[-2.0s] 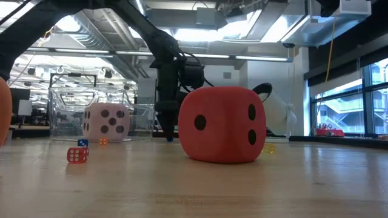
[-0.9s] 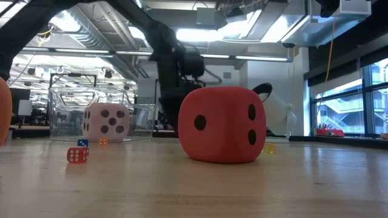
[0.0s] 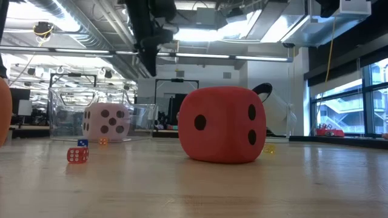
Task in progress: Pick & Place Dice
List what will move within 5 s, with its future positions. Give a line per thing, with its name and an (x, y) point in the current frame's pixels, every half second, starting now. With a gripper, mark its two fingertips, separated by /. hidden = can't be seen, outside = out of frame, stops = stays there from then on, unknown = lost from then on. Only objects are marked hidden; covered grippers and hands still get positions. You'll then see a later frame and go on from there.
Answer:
robot's left gripper: (152, 75)/(152, 75) (140, 105)/(140, 106) (138, 120)/(138, 121) (142, 118)/(142, 121) (145, 115)/(146, 117) (150, 100)/(151, 102) (151, 101)/(152, 103) (151, 101)/(153, 103) (149, 100)/(151, 102) (144, 103)/(146, 106) (140, 115)/(138, 116)

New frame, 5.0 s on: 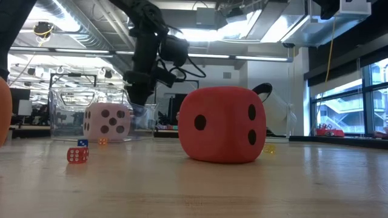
large red foam die: (222, 125) (222, 125) (222, 125) (222, 125) (222, 125) (222, 125) (222, 125) (221, 124) (232, 125) (223, 124) (213, 118)
robot's left gripper: (140, 115)/(138, 116) (138, 110)/(135, 113) (162, 81)/(163, 82) (221, 46)/(220, 41) (241, 34)/(238, 23) (240, 45)/(237, 36) (222, 49)/(212, 46) (207, 89)/(193, 105) (214, 112)/(203, 134) (208, 132)/(204, 142) (199, 80)/(198, 85)

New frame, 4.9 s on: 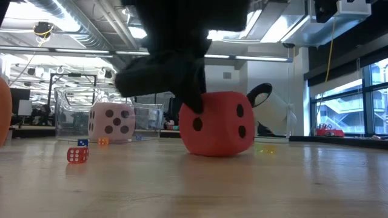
large red foam die: (216, 124) (198, 94) (180, 64) (155, 68) (125, 96) (125, 110) (125, 122) stops
robot's left gripper: (201, 98)/(199, 103) (196, 19)/(197, 22) (171, 25)/(172, 28) (155, 55)/(156, 56) (131, 81)/(132, 82) (131, 84)/(132, 87) (132, 82)/(136, 88) (157, 63)/(161, 67) (207, 41)/(212, 43) (249, 39)/(251, 33) (269, 13)/(270, 5)

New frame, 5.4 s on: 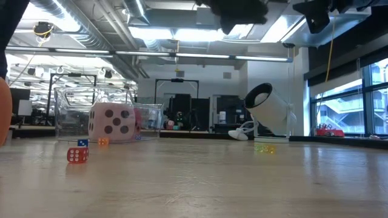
robot's left gripper: (262, 19)/(263, 11) (244, 20)/(243, 11) (183, 25)/(180, 14) (151, 7)/outside (133, 32)/(126, 19) (108, 81)/(85, 75) (93, 103)/(71, 101) (85, 137)/(66, 138) (90, 137)/(71, 139) (79, 153)/(60, 158) (81, 158)/(66, 162)
robot's right gripper: outside/(293, 8) outside/(294, 12) outside/(294, 13) outside/(286, 18) (283, 15)/(274, 31) stops

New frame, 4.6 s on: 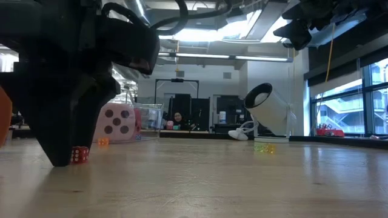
small red die: (78, 155) (78, 155) (113, 127) hidden hidden hidden hidden hidden (134, 76) (136, 76) (136, 83)
robot's left gripper: (80, 157)/(61, 162) (80, 159)/(68, 162) (108, 129)/(108, 129) (159, 26)/(160, 24) (137, 34)/(139, 35) (121, 73)/(123, 74) (128, 78)/(132, 80) (129, 76)/(134, 79) (131, 76)/(137, 78) (137, 75)/(145, 76) (135, 89)/(142, 89)

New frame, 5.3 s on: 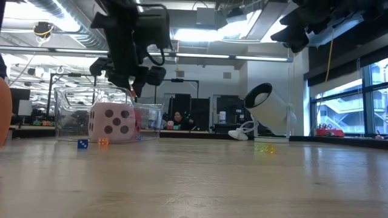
small red die: (134, 93) (133, 94) (130, 102) hidden hidden hidden hidden hidden hidden hidden hidden
robot's left gripper: (132, 94)/(139, 95) (129, 96)/(137, 97) (128, 100)/(135, 101) (127, 108)/(134, 110) (127, 108)/(134, 110) (130, 99)/(137, 101) (137, 79)/(143, 80) (161, 43)/(166, 41) outside outside outside
robot's right gripper: (279, 23)/(271, 38) (271, 31)/(264, 45) (271, 31)/(264, 45) (271, 31)/(264, 45) (271, 30)/(264, 45) (271, 30)/(264, 45) (271, 30)/(264, 45) (270, 29)/(263, 43) (270, 28)/(263, 42) (278, 9)/(266, 29) outside/(288, 4)

